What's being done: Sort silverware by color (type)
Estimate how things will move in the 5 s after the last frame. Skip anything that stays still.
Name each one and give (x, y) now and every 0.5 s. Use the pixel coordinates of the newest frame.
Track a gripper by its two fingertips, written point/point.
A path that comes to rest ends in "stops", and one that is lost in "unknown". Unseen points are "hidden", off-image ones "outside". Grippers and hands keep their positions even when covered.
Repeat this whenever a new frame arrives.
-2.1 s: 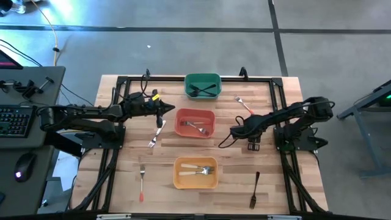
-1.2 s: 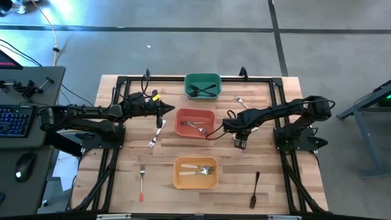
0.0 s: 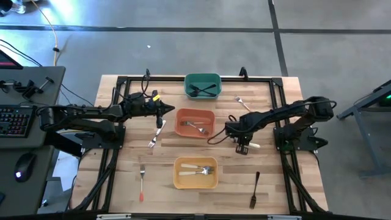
white-handled spoon: (246, 143) (244, 152) hidden hidden (238, 159) (237, 160) hidden hidden (236, 158) (236, 158) hidden
robot's right gripper: (242, 143)/(242, 143) (239, 154)/(239, 154) (241, 153)/(241, 149) (237, 158)/(237, 152) (235, 160)/(235, 152) (228, 163)/(229, 155) (226, 163)/(227, 156) (228, 158)/(228, 158) (229, 156)/(229, 156) (226, 159)/(228, 153) (222, 156)/(223, 154)

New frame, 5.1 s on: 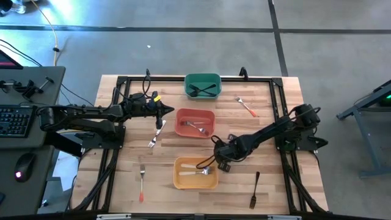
white-handled spoon: hidden hidden (224, 156) (224, 156) hidden hidden hidden (233, 166) (221, 165) hidden hidden
robot's right gripper: (222, 155)/(222, 155) (220, 156)/(220, 156) (226, 154)/(226, 154) (222, 155)/(222, 149) (218, 154)/(218, 151) (223, 157)/(223, 157) (228, 158)/(228, 158) (230, 161)/(230, 161) (214, 163)/(214, 163) (193, 167)/(193, 167) (194, 171)/(194, 171)

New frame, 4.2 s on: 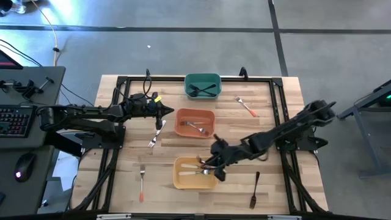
white-handled spoon: (213, 165) hidden hidden (196, 170) stops
orange-handled fork: (246, 106) (246, 106) (246, 106) (246, 106) (246, 106) (246, 106) (246, 106) (246, 106) (243, 110) (237, 119) (219, 119)
robot's right gripper: (206, 163)/(206, 163) (192, 170)/(192, 170) (193, 170)/(193, 168) (208, 156)/(208, 156) (218, 132)/(218, 132) (241, 104)/(241, 104) (241, 104)/(245, 101) (242, 104)/(244, 102) (240, 108)/(240, 108) (233, 117)/(233, 117) (212, 116)/(212, 116)

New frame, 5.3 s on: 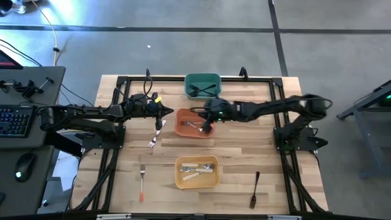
orange-handled fork: (205, 119) (197, 124) stops
robot's left gripper: (174, 111)/(174, 111) (174, 111)/(174, 111) (174, 111)/(174, 111) (173, 113)/(173, 113) (170, 119)/(170, 119) (156, 129)/(156, 130) (152, 138)/(155, 143) (144, 154)/(145, 160) (144, 161)/(143, 167) (142, 162)/(142, 168) (143, 165)/(143, 170)
robot's right gripper: (199, 115)/(199, 115) (192, 121)/(192, 121) (191, 122)/(192, 119) (205, 114)/(205, 114) (220, 112)/(220, 112) (221, 114)/(221, 114) stops

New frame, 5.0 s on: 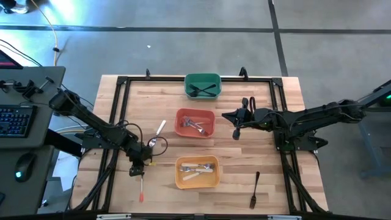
orange-handled fork: (142, 183) (140, 189) (156, 180) (179, 134) (193, 121) (196, 124) (197, 128) stops
white-handled fork: (157, 134) (157, 134) (157, 134) (157, 134) (157, 134) (157, 134) (157, 134) (161, 134) (166, 135) (171, 136) hidden
robot's left gripper: (143, 165)/(143, 170) (141, 173)/(141, 173) (150, 166)/(150, 166) (169, 129)/(169, 129) (184, 113)/(184, 113) (184, 116)/(184, 116) (172, 119)/(172, 119) (155, 128)/(156, 130) (157, 132)/(159, 136) (157, 131)/(159, 135) (170, 142)/(170, 146)

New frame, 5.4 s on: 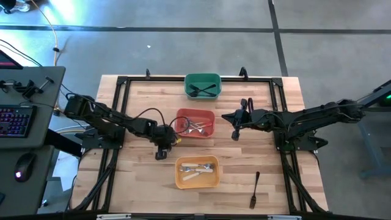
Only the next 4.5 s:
white-handled fork: hidden hidden (159, 139) (159, 139) (159, 139) (157, 142) (167, 146) (186, 157) (196, 166) (197, 170)
robot's left gripper: (170, 148)/(170, 148) (156, 149)/(156, 149) (154, 143)/(155, 144) (155, 140)/(157, 145) (156, 139)/(157, 141) (154, 142)/(154, 142) (160, 146)/(160, 146) (183, 159)/(183, 159) (192, 168)/(192, 168) (193, 163)/(193, 164)

